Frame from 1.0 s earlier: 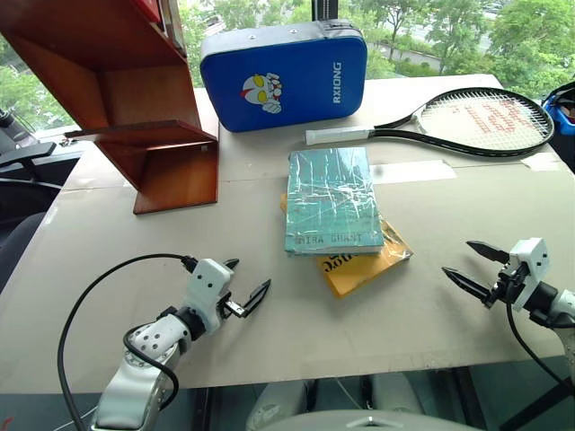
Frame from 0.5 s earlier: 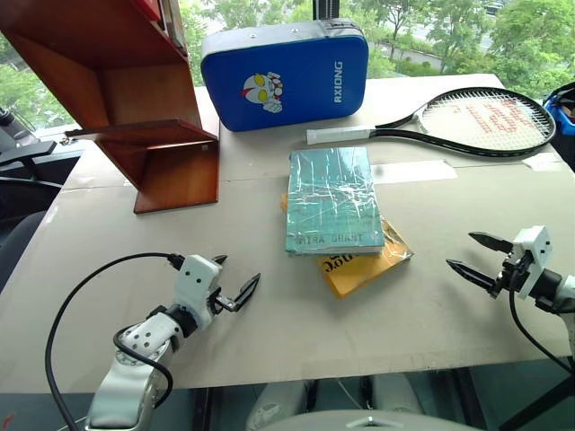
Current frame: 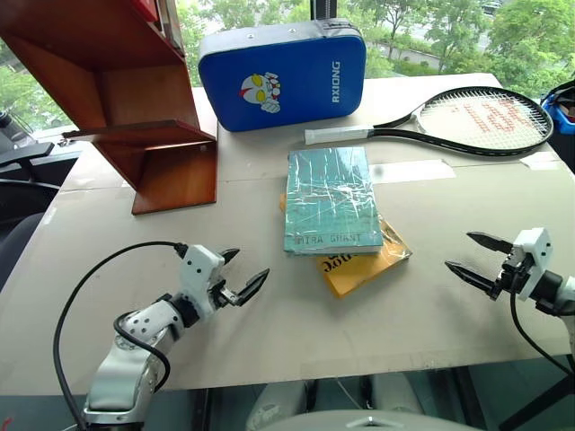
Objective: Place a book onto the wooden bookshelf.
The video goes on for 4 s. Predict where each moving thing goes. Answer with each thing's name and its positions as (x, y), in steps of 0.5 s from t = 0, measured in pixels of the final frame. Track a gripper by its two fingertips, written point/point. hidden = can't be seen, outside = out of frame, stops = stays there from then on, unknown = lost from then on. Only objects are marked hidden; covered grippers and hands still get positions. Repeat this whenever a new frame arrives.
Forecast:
teal book: (332, 200) (332, 200) (334, 182) (335, 164) (337, 77) (230, 51) (135, 68) (113, 104) (107, 112)
left gripper: (240, 249)/(270, 268) (264, 235)/(282, 242) (281, 224)/(290, 230) (299, 212)/(298, 218) (291, 138)/(286, 146) (187, 69)/(187, 80) (84, 73)/(86, 84) (58, 106)/(60, 119) (27, 116)/(67, 149)
right gripper: (466, 233)/(445, 262) (459, 217)/(447, 259) (457, 215)/(446, 260) (455, 214)/(446, 261) (462, 184)/(453, 230) (459, 134)/(450, 174) (456, 112)/(448, 145) (458, 117)/(450, 147) (454, 126)/(445, 156)

